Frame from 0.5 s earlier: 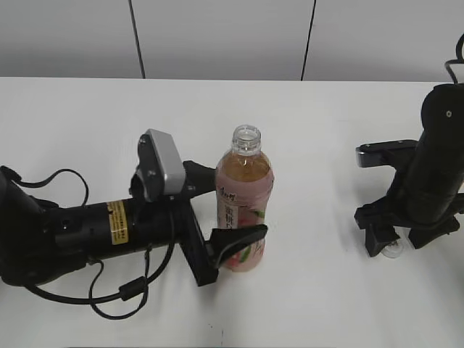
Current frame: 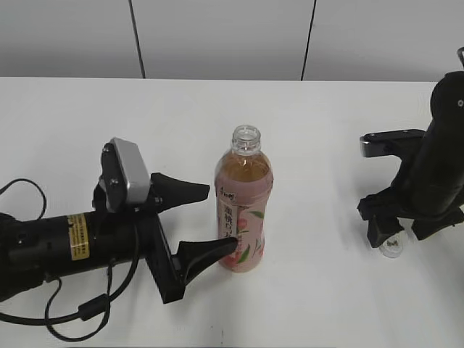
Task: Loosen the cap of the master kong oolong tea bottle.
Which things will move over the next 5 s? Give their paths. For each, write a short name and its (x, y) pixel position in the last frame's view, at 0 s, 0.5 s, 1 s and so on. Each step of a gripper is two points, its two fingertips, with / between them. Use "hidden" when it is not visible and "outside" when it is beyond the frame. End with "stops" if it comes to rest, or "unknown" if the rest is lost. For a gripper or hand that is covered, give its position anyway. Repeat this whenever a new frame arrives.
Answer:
robot's left gripper: (213, 200)/(230, 236) (169, 179)/(191, 211) (9, 113)/(43, 114) outside/(19, 129) outside outside outside outside stops
robot's right gripper: (377, 243)/(415, 235) (385, 228)/(425, 220) (389, 227)/(428, 218) (386, 222)/(424, 213) (385, 223)/(424, 214) (406, 236)/(448, 226) outside outside outside stops

